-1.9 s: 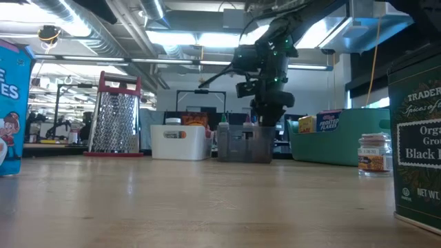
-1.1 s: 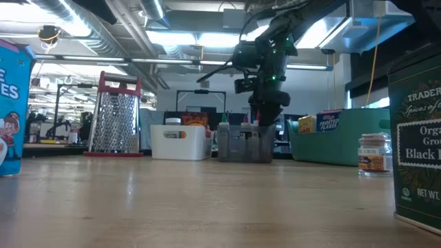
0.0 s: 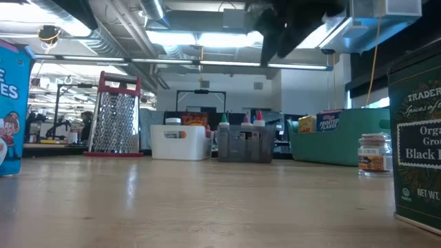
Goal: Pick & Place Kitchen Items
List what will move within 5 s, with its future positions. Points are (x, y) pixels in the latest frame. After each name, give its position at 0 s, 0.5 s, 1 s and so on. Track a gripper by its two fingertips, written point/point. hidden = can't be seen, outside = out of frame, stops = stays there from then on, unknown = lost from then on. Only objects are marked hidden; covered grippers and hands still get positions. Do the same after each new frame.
robot's left gripper: (95, 29)/(88, 23) (99, 28)/(92, 23) (100, 27)/(93, 23) (104, 26)/(97, 23) stops
robot's right gripper: (271, 62)/(258, 66) (336, 46)/(312, 59) (380, 83)/(357, 91) (389, 89)/(365, 99) (403, 121)/(386, 126) (415, 169)/(391, 172) (381, 170)/(361, 169) (387, 173)/(370, 172) (385, 180)/(369, 175) (374, 179)/(360, 175) (380, 175)/(364, 173)

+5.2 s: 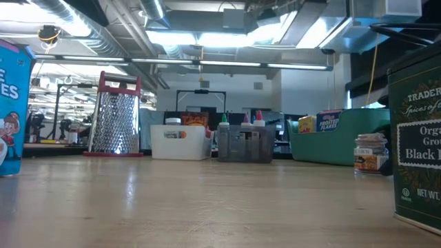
small glass spice jar with orange label: (371, 155) (366, 154) (364, 154) (362, 154) (349, 132) (319, 79) (289, 26) (277, 39) stops
robot's left gripper: (107, 25)/(101, 22) (108, 24)/(102, 22) (109, 24)/(102, 22) (109, 23)/(103, 22) (114, 22)/(109, 21) (131, 12)/(124, 12) (153, 16)/(148, 23) outside outside outside outside
robot's right gripper: (378, 174)/(363, 171) (364, 174)/(352, 171) (356, 176)/(346, 172) (353, 175)/(347, 173) (361, 168)/(346, 170) (343, 155)/(327, 160) (297, 46)/(282, 55) (283, 61)/(268, 67) stops

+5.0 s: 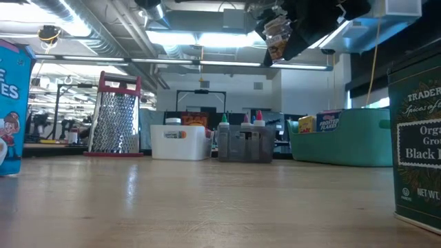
robot's left gripper: outside outside outside/(238, 1) (273, 3)/(264, 23) (287, 11)/(279, 32) (283, 21)/(272, 43) (288, 19)/(275, 41) (290, 18)/(277, 38) (290, 18)/(278, 35) (288, 19)/(280, 32) (287, 21)/(280, 31)
robot's right gripper: (283, 59)/(268, 64) (284, 59)/(269, 65) (284, 59)/(269, 65) (284, 59)/(269, 65) (285, 59)/(269, 65) (293, 63)/(276, 69) (290, 61)/(273, 67) stops

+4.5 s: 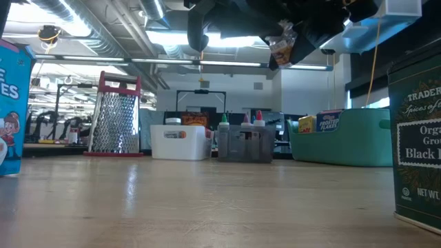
robot's left gripper: (288, 19)/(280, 32) (287, 21)/(280, 31) (287, 23)/(279, 33) (287, 23)/(277, 38) (284, 29)/(273, 46) (284, 30)/(273, 48) (282, 35)/(270, 54) (281, 37)/(271, 53) (283, 33)/(273, 50) stops

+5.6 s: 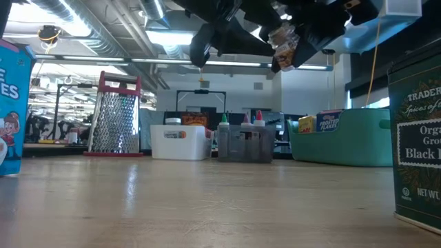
small glass spice jar with orange label: (285, 47) (287, 38) (291, 42) (294, 47) (294, 47) (294, 47) (294, 47) (294, 46) (295, 45) (295, 43) (282, 51)
robot's left gripper: (285, 30)/(272, 52) (291, 19)/(278, 41) (292, 22)/(280, 44) (292, 32)/(281, 52) (292, 32)/(282, 51) (292, 33)/(282, 51) (292, 32)/(282, 51) (294, 28)/(283, 47) (296, 24)/(284, 46) (297, 23)/(285, 43) outside/(293, 21)
robot's right gripper: (293, 65)/(276, 71) (294, 56)/(276, 62) (294, 57)/(277, 63) (300, 66)/(282, 72) (299, 66)/(281, 71) (299, 66)/(281, 72) (299, 66)/(281, 71) (296, 69)/(279, 73) (296, 68)/(279, 73) (295, 69)/(278, 73) (292, 71)/(276, 74)

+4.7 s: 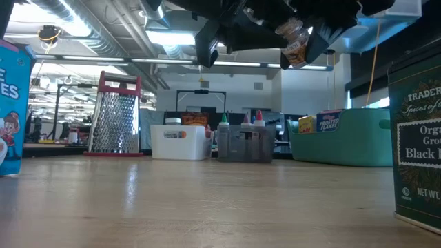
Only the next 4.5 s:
small glass spice jar with orange label: (296, 43) (278, 54) (283, 53) (282, 55) (279, 55) (277, 54) (277, 53) (279, 54) (282, 58) (286, 63)
robot's left gripper: (300, 17)/(287, 38) (305, 2)/(292, 26) (293, 26)/(281, 50) (288, 36)/(275, 60) (282, 39)/(270, 61) (280, 40)/(268, 62) (282, 39)/(269, 62) (283, 40)/(272, 59) (280, 40)/(271, 59) (277, 45)/(273, 52)
robot's right gripper: (295, 68)/(278, 73) (283, 70)/(270, 74) (291, 68)/(275, 74) (292, 70)/(276, 75) (287, 68)/(271, 73) (287, 65)/(271, 71) (290, 61)/(272, 69) (291, 63)/(273, 70) (283, 67)/(266, 71) (279, 65)/(262, 70)

